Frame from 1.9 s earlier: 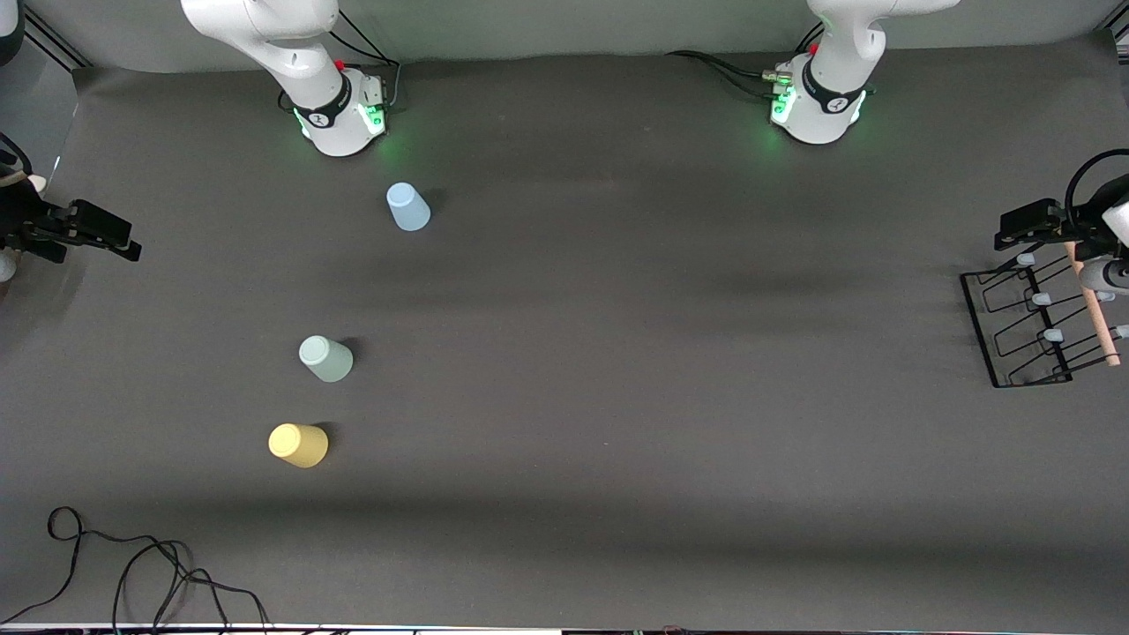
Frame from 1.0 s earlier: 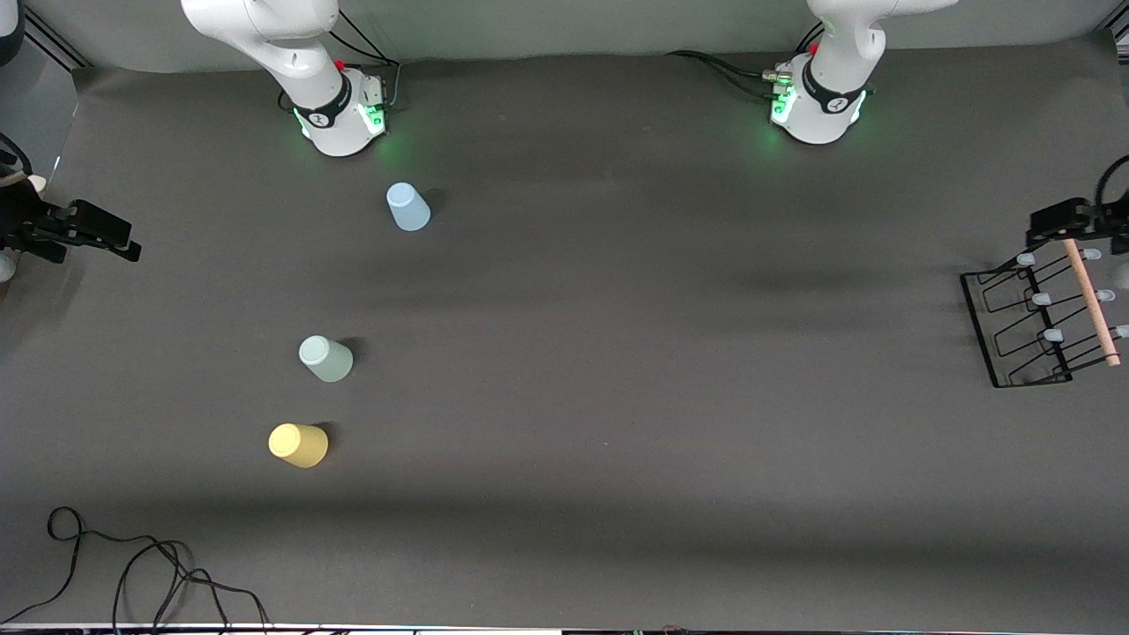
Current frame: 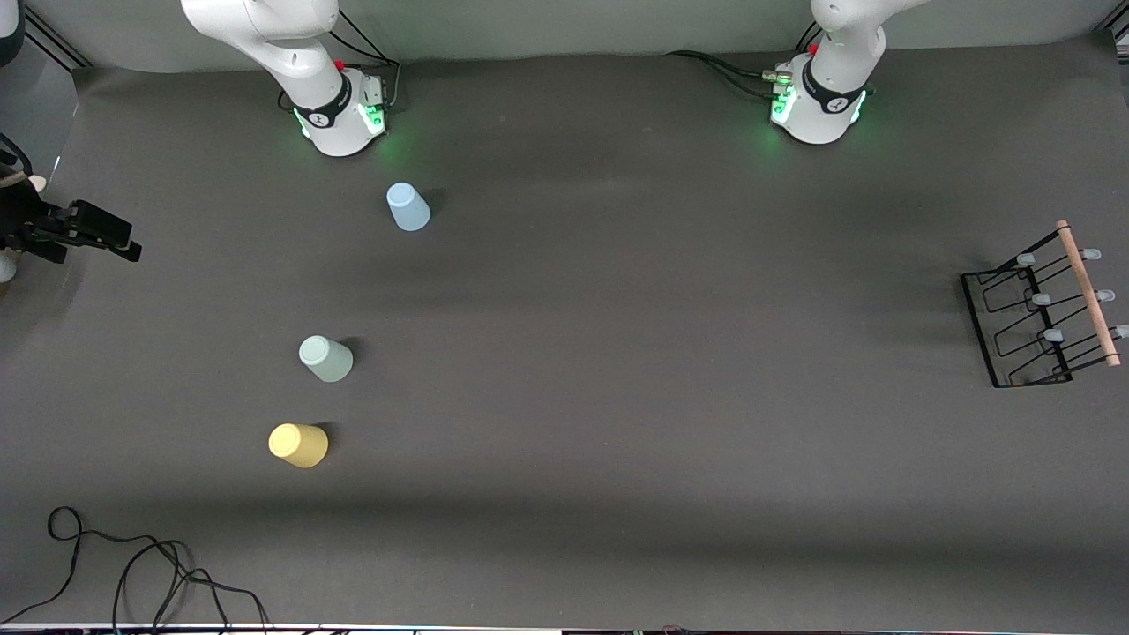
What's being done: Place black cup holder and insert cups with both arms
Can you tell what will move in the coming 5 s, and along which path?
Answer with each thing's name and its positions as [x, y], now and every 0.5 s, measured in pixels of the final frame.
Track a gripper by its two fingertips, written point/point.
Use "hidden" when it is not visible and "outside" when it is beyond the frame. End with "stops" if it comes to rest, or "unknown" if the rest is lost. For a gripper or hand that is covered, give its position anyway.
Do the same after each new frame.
black wire cup holder with wooden handle: [1044, 314] [1044, 314] [1044, 314] [1045, 314] [1046, 312] [1057, 309] [1030, 323] [906, 326] [775, 349] [676, 355] [614, 345]
robot's left gripper: outside [1108, 289]/outside [1077, 291]/outside [1070, 295]/[1115, 298] [1082, 297]/[1092, 298] [1091, 293]/[1101, 294] [1072, 299]/[1083, 301] [939, 299]/[950, 300] [794, 330]/[804, 329] [679, 331]/[689, 329] [600, 317]/[609, 314]

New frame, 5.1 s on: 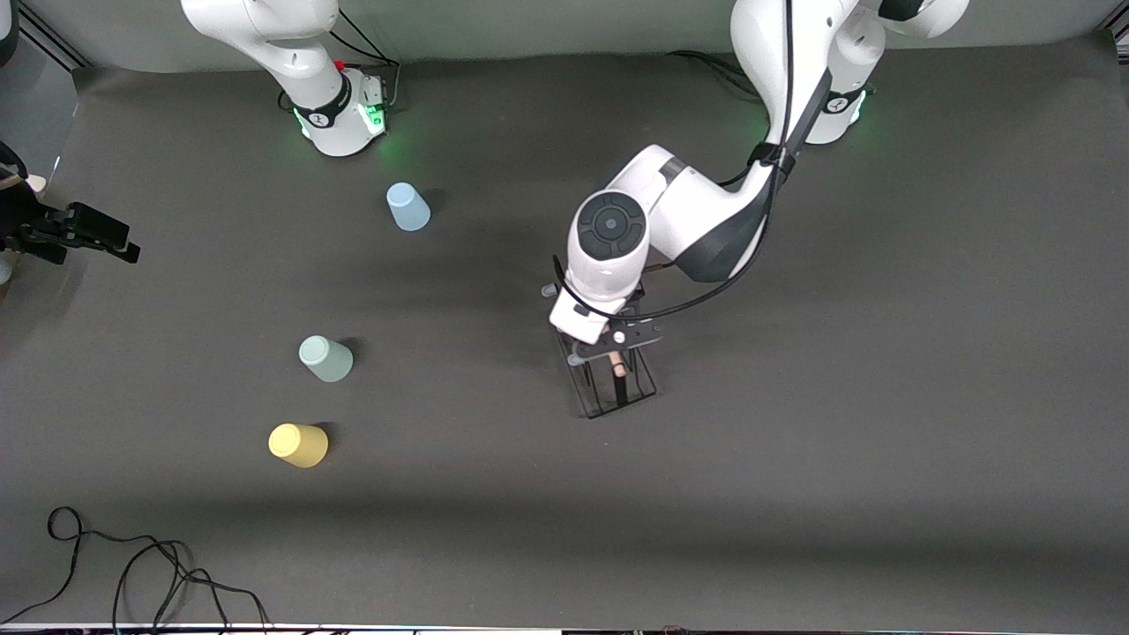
black wire cup holder with wooden handle: [600, 342] [579, 323] stops
pale green cup: [326, 358] [326, 358] [326, 358] [326, 358] [326, 358] [326, 358] [326, 358] [325, 360] [328, 346] [404, 306] [494, 278]
robot's left gripper: [592, 314]/[601, 312] [569, 295]/[578, 294] [563, 302]/[609, 302] [743, 292]/[811, 301] [945, 273]/[1025, 287] [942, 275]/[1016, 287] [938, 254]/[1013, 265] [958, 245]/[1034, 254] stops
robot's right gripper: [67, 257]/[134, 256] [67, 257]/[134, 256] [66, 258]/[133, 257] [108, 273]/[170, 270] [212, 302]/[268, 303] [268, 331]/[315, 334] [289, 349]/[333, 353] [303, 350]/[337, 353] [293, 350]/[325, 352] [384, 295]/[420, 301] [495, 237]/[530, 245]

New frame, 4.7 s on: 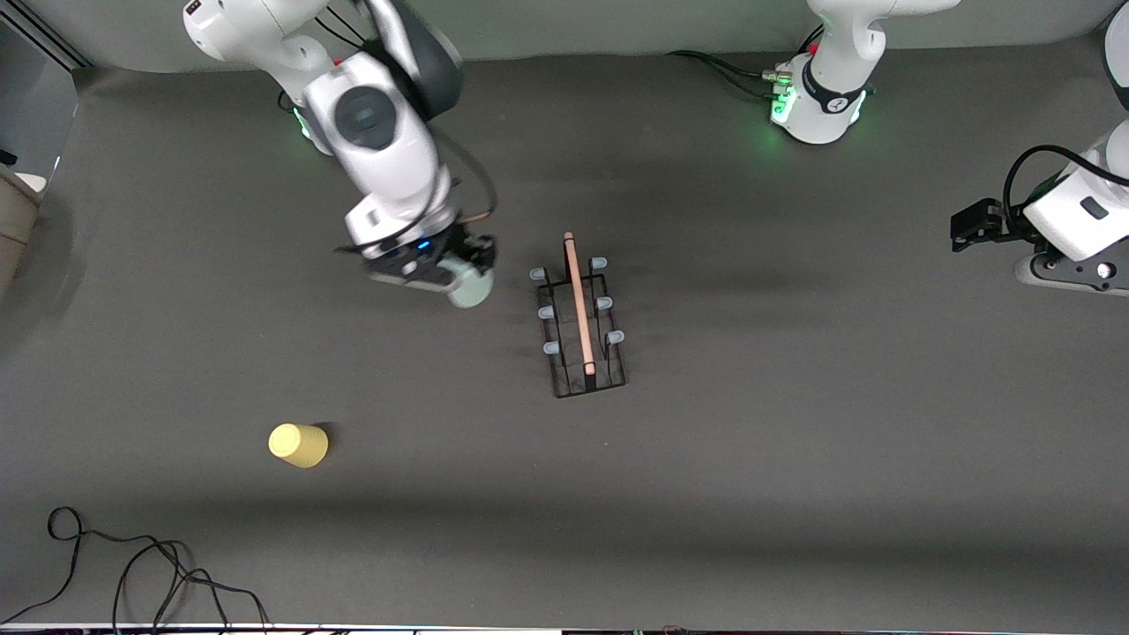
pale green cup: [464, 280] [516, 275] [539, 278] [542, 285] stops
yellow cup: [298, 444] [298, 444] [298, 444] [298, 444] [298, 444] [298, 444] [298, 444] [294, 446] [314, 433] [423, 385] [544, 350]
robot's right gripper: [445, 263]/[481, 270] [510, 241]/[545, 250] [520, 263]/[556, 273] [480, 278]/[531, 295] [312, 366]/[365, 375] [240, 405]/[291, 405] [249, 431]/[298, 429] [266, 438]/[304, 436] [266, 433]/[302, 430] [424, 356]/[463, 363] [530, 329]/[566, 341]

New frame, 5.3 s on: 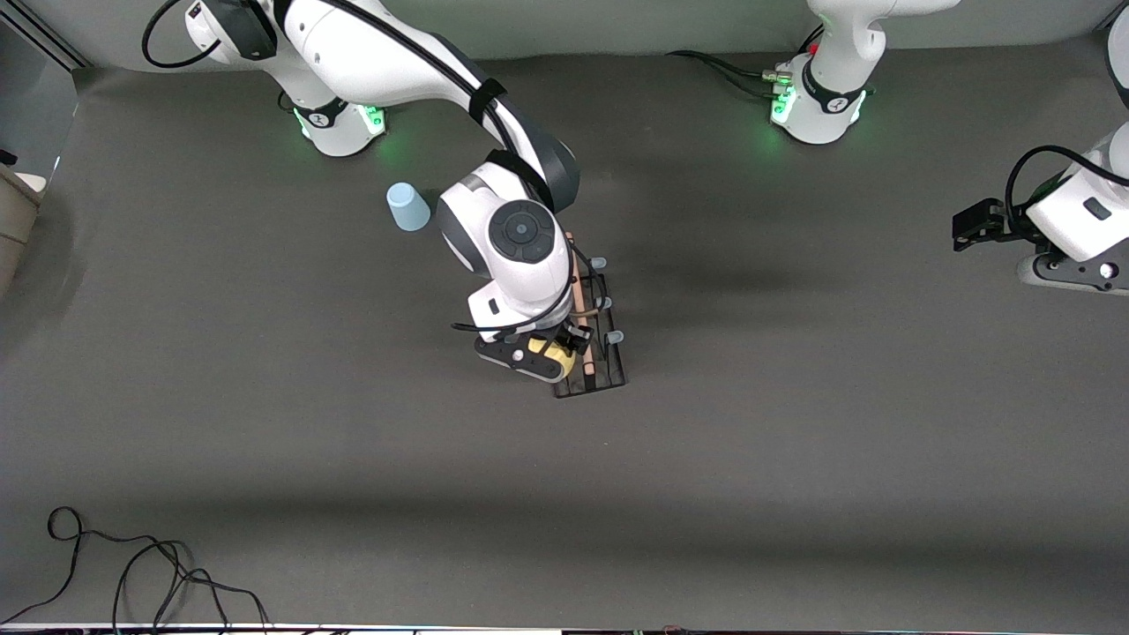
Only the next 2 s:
robot's right gripper: [532, 339]/[566, 351] [523, 336]/[575, 354] [451, 262]/[513, 279] [245, 263]/[313, 265] [88, 258]/[156, 253]

